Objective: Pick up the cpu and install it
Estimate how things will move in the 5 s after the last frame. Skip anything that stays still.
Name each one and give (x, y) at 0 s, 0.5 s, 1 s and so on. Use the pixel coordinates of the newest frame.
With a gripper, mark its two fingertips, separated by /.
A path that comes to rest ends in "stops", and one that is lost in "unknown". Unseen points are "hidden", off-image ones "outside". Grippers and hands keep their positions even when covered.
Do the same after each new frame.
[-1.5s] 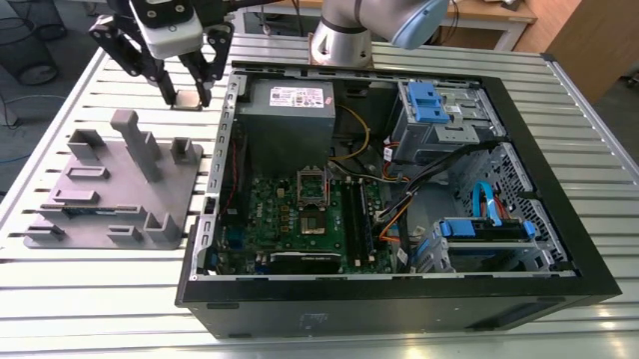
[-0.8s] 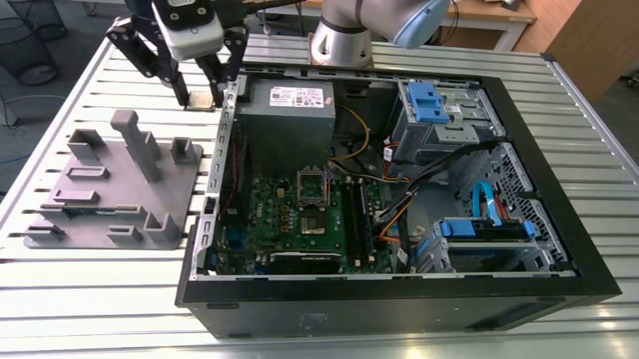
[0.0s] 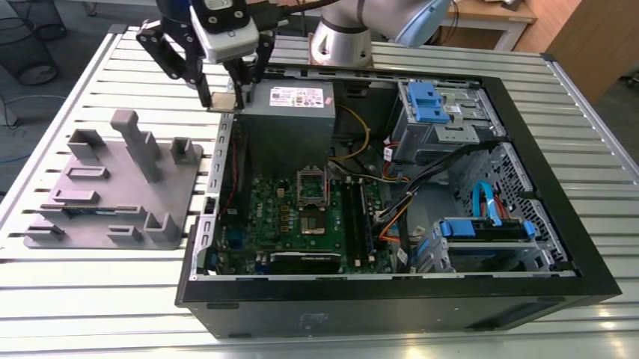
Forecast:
square silver CPU chip: (224, 102) (239, 103) (255, 104) (271, 105) (286, 106) (300, 106) (310, 107) (313, 108) (313, 110) (313, 113) (313, 116)
gripper: (242, 111)/(212, 110) (257, 111)/(227, 111) (273, 112)/(243, 111) (288, 112)/(258, 111) (303, 112)/(274, 112) (317, 113)/(288, 112) (328, 113)/(299, 113) (329, 113)/(300, 113) (329, 114)/(300, 113) (330, 117)/(300, 117) (330, 122)/(301, 121)

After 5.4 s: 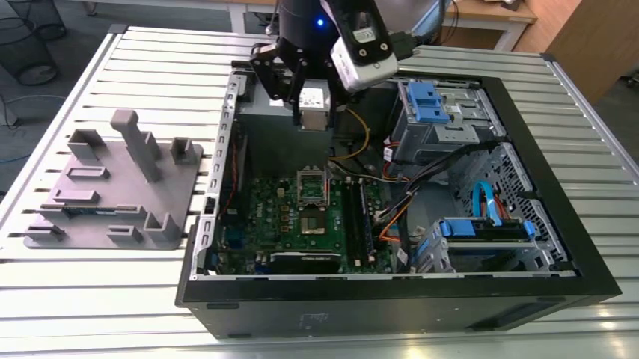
square silver CPU chip: (315, 121) (313, 128) (314, 134) (316, 140) (317, 142) (318, 144) (318, 144) (318, 144) (318, 147) (318, 153) (318, 158)
gripper: (330, 126)/(301, 126) (330, 133)/(301, 133) (331, 140)/(301, 139) (332, 145)/(302, 144) (334, 149)/(305, 148) (335, 149)/(305, 149) (335, 149)/(306, 149) (335, 149)/(306, 149) (335, 152)/(306, 152) (335, 158)/(306, 158) (335, 164)/(306, 164)

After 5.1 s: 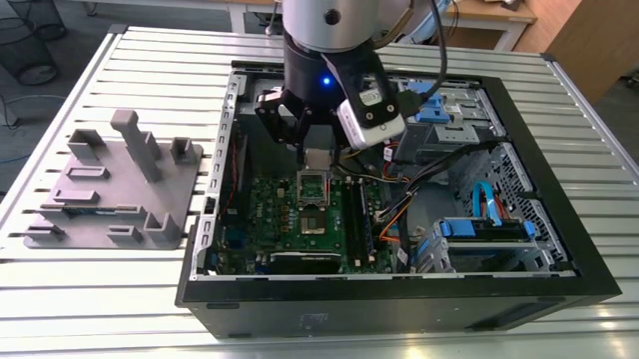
square silver CPU chip: (318, 160) (317, 164) (316, 168) (316, 173) (316, 177) (316, 180) (316, 183) (316, 186) (316, 189) stops
gripper: (335, 165)/(306, 165) (335, 170)/(306, 170) (335, 175)/(306, 174) (335, 179)/(306, 178) (334, 183)/(306, 183) (334, 186)/(306, 186) (334, 190)/(305, 190) (333, 193)/(305, 193) (333, 196)/(305, 195) stops

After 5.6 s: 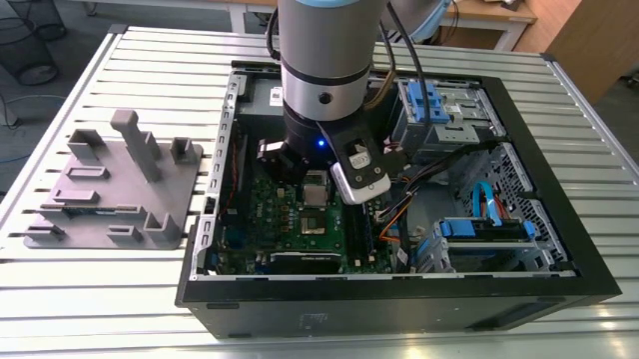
square silver CPU chip: (315, 194) (314, 197) (314, 200) (313, 203) (313, 206) (313, 207) (313, 208) (312, 210) (312, 212) stops
gripper: (332, 201)/(305, 201) (332, 202)/(305, 202) (332, 205)/(305, 205) (331, 209)/(305, 208) (331, 212)/(305, 211) (330, 213)/(305, 213) (330, 214)/(305, 214) (330, 217)/(305, 217) (329, 220)/(304, 219) stops

